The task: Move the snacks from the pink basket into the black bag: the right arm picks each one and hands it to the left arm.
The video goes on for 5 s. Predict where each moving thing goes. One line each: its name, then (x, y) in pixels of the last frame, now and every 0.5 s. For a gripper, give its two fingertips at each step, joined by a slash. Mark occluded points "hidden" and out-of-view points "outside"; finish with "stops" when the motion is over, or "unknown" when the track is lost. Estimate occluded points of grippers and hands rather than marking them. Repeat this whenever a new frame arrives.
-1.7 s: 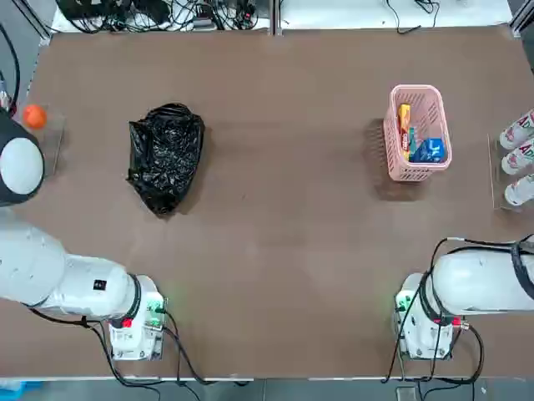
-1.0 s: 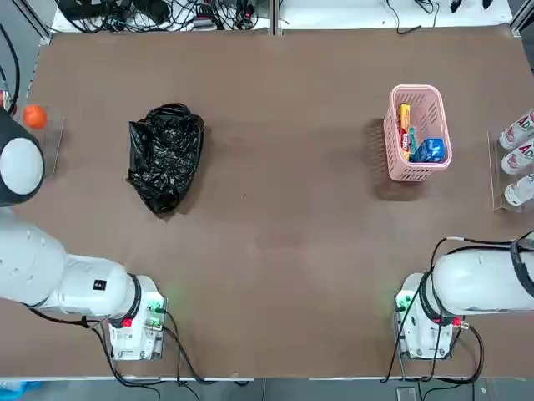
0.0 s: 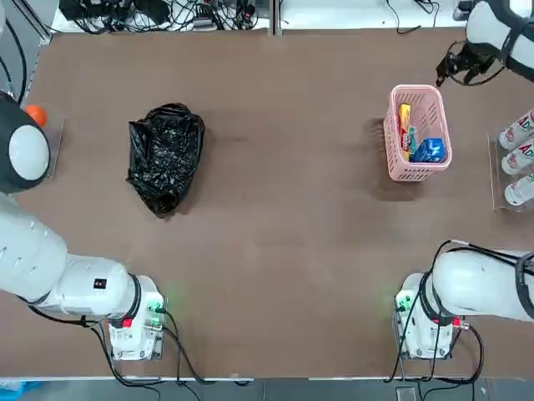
right gripper: (438, 86)/(465, 84) (435, 111)/(461, 109) (433, 128)/(457, 128) (429, 134)/(454, 136) (426, 140)/(451, 145) (424, 140)/(448, 145) (421, 140)/(445, 145) (420, 140)/(444, 144) (419, 140)/(442, 144) (420, 142)/(443, 145) (419, 145)/(442, 148)

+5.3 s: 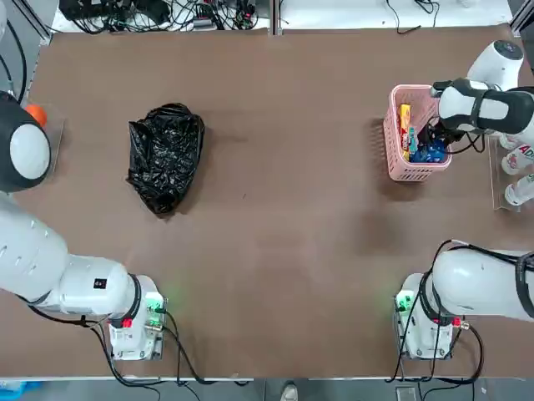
blue Oreo box: (427, 154) (427, 154) (427, 154) (427, 154) (428, 153) (435, 145) (446, 124) (445, 108) (413, 96) (374, 82) (349, 72)
left gripper: outside outside outside outside outside outside outside outside (130, 25)/(140, 10) (169, 37)/(179, 17) (203, 53)/(214, 28)
right gripper: (419, 147)/(441, 151) (419, 148)/(441, 151) (421, 148)/(439, 151) (425, 149)/(436, 150) (426, 147)/(437, 149) (435, 131)/(446, 134) (447, 103)/(459, 106) (450, 84)/(462, 87) (424, 70)/(435, 78) (390, 56)/(398, 70) (365, 50)/(371, 66)

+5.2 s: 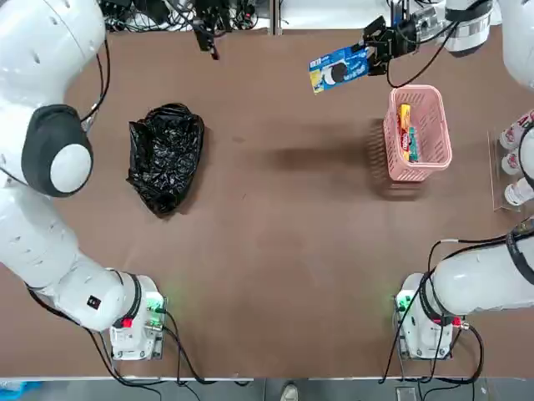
blue Oreo box: (339, 68) (320, 63) (299, 61) (295, 60) (290, 61) (287, 64) (286, 67) (286, 69) (284, 68) (261, 77) (224, 92)
left gripper: (217, 59)/(229, 32) (249, 66)/(252, 39) (268, 76)/(268, 49) (267, 74)/(265, 47) (264, 71)/(262, 44) (261, 72)/(259, 45) (265, 75)/(264, 49) (273, 77)/(272, 54) (274, 76)/(273, 60) (248, 80)/(251, 68) (208, 89)/(213, 79)
right gripper: (355, 48)/(360, 64) (335, 46)/(340, 64) (316, 48)/(319, 67) (312, 48)/(314, 67) (307, 51)/(309, 69) (303, 55)/(305, 73) (302, 57)/(303, 74) (301, 58)/(303, 76) (301, 55)/(307, 81) (312, 53)/(319, 83) (329, 53)/(336, 81)

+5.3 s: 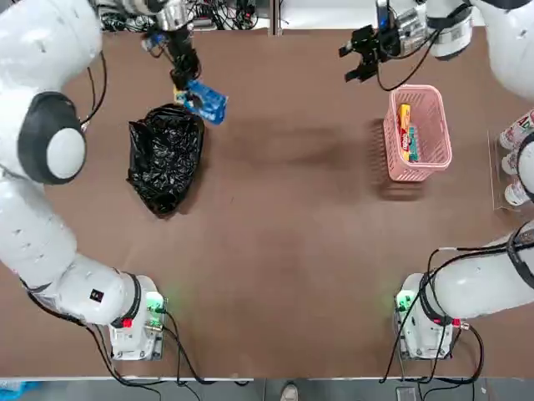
blue Oreo box: (201, 101) (159, 121) (162, 137) (166, 138) (171, 139) stops
left gripper: (184, 94)/(191, 86) (139, 119)/(147, 110) (145, 135)/(154, 124) (147, 128)/(157, 113) (148, 121)/(160, 103) (144, 103)/(156, 83) (130, 67)/(142, 48) (122, 46)/(133, 28) outside outside outside
right gripper: (340, 53)/(345, 79) (382, 70)/(395, 83) (410, 89)/(433, 92) (406, 101)/(429, 105) (402, 113)/(424, 118) (400, 122)/(420, 128) (400, 127)/(416, 133) (400, 132)/(414, 137) (400, 136)/(413, 141) (399, 132)/(412, 137) (398, 129)/(411, 134)

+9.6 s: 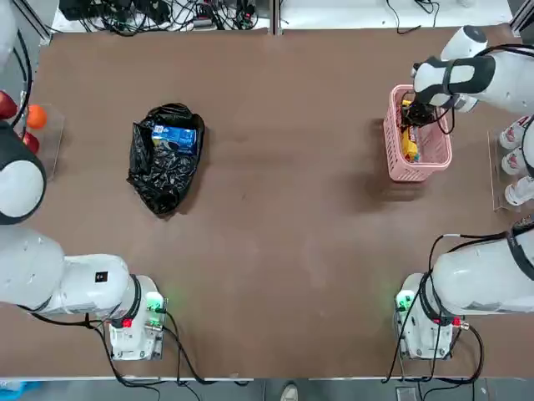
yellow wafer box: (407, 131) (409, 131) (411, 129) (414, 125) (413, 115) (413, 105) (404, 94) (383, 84) (356, 74) (326, 63) (300, 63)
left gripper: outside outside outside outside outside outside (172, 46)/(182, 24) (202, 54)/(212, 28) (214, 57)/(223, 29) (212, 56)/(221, 29) (229, 63)/(241, 33)
right gripper: (401, 129)/(411, 129) (404, 129)/(413, 127) (407, 125)/(416, 122) (410, 121)/(420, 116) (410, 110)/(419, 105) (409, 99)/(418, 94) (400, 88)/(409, 83) (380, 80)/(388, 74) (353, 71)/(361, 65) (322, 63)/(331, 56) (299, 66)/(307, 58)

